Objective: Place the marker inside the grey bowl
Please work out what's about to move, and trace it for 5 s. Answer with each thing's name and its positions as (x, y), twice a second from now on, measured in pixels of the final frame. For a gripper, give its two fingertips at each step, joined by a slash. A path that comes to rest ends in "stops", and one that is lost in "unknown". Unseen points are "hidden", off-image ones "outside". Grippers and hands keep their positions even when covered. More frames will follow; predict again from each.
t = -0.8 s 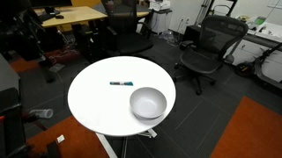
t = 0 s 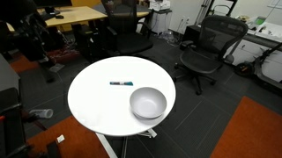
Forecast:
teal-capped marker: (121, 83) (121, 83) (121, 83) (121, 83) (121, 83) (121, 83) (121, 84) (121, 84) (122, 83) (126, 78) (134, 76)
gripper: (53, 64)/(52, 45) (71, 62)/(73, 48) (93, 67)/(94, 54) (106, 73)/(108, 61) (110, 77)/(112, 66) (116, 84)/(117, 74) (119, 88)/(120, 78) (122, 88)/(122, 81) (123, 87)/(123, 85) (126, 82)/(127, 80) (136, 76)/(136, 74)

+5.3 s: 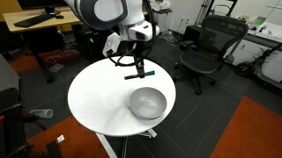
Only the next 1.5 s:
teal-capped marker: (140, 75) (142, 86) (142, 91) (143, 97)
gripper: (143, 77)/(142, 75) (146, 87)/(145, 85) (144, 97)/(142, 94) (147, 99)/(145, 96)

